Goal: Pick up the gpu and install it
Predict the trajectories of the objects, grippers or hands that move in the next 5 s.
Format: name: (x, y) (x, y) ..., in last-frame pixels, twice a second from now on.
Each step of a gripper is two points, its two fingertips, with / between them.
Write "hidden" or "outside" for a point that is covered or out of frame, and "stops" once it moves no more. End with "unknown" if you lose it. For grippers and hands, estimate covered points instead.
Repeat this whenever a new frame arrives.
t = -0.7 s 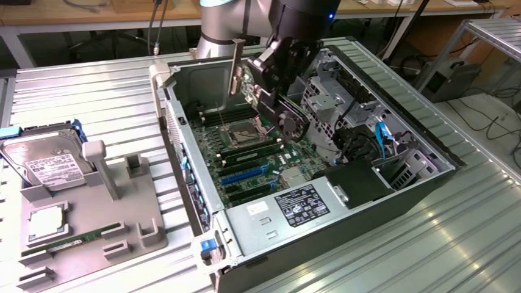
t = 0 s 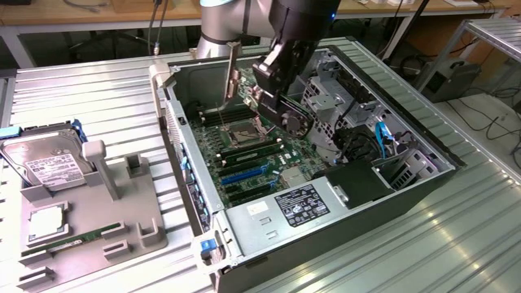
green graphics card with black fan: (268, 102) (268, 102) (268, 103) (267, 104) (266, 106) (265, 107) (264, 109) (264, 110) (263, 112) (263, 113) (261, 118)

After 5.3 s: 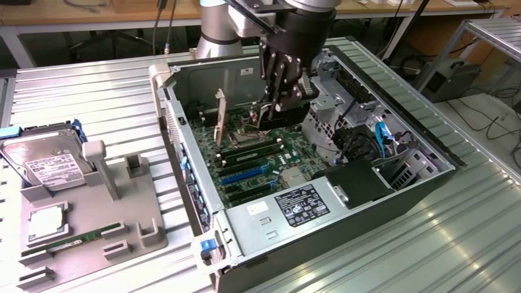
green graphics card with black fan: (260, 120) (256, 126) (252, 133) (248, 139) (246, 145) (245, 149) (244, 152) (243, 155) (242, 158) (242, 161) (242, 164)
gripper: (270, 110)/(274, 117) (264, 117)/(269, 124) (257, 124)/(262, 131) (256, 130)/(260, 137) (255, 137)/(260, 145) (253, 143)/(257, 150) (252, 147)/(255, 154) (251, 150)/(255, 157) (250, 153)/(253, 160) (248, 157)/(252, 164) (248, 159)/(251, 166)

